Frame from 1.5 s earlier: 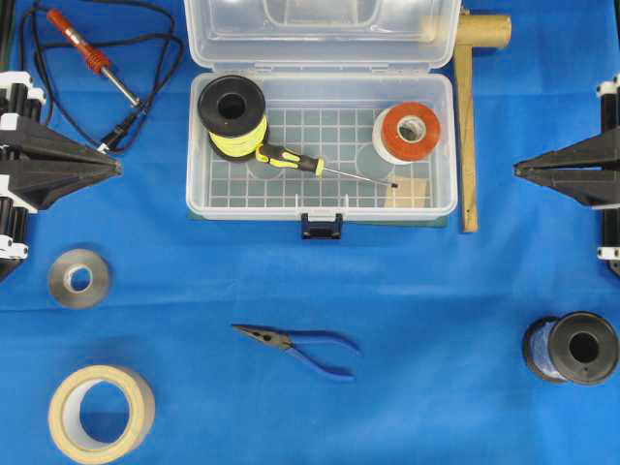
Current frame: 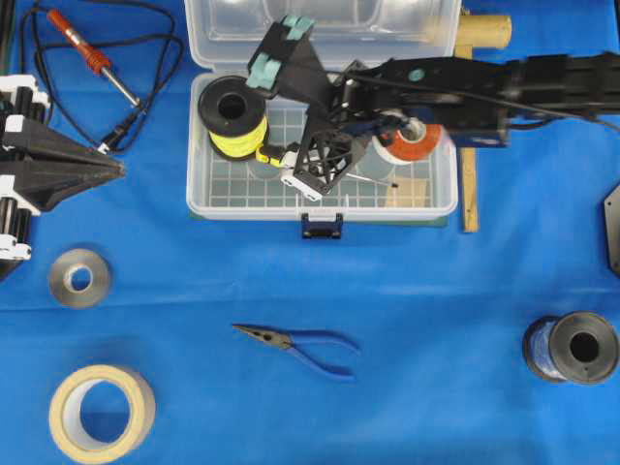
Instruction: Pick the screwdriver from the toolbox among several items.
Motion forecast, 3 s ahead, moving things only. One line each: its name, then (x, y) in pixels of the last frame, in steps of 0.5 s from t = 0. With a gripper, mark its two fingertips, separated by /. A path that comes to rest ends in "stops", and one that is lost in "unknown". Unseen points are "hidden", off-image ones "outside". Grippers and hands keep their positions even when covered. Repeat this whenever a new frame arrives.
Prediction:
yellow and black screwdriver: (316, 166) (314, 168) (325, 153) (330, 204) (304, 297) (295, 316) (295, 315)
robot's right gripper: (290, 171)/(320, 130) (295, 180)/(318, 150) (308, 165)/(321, 148) (322, 226)/(335, 204) (284, 308)/(294, 286) (278, 326)/(287, 305) (280, 323)/(302, 272)

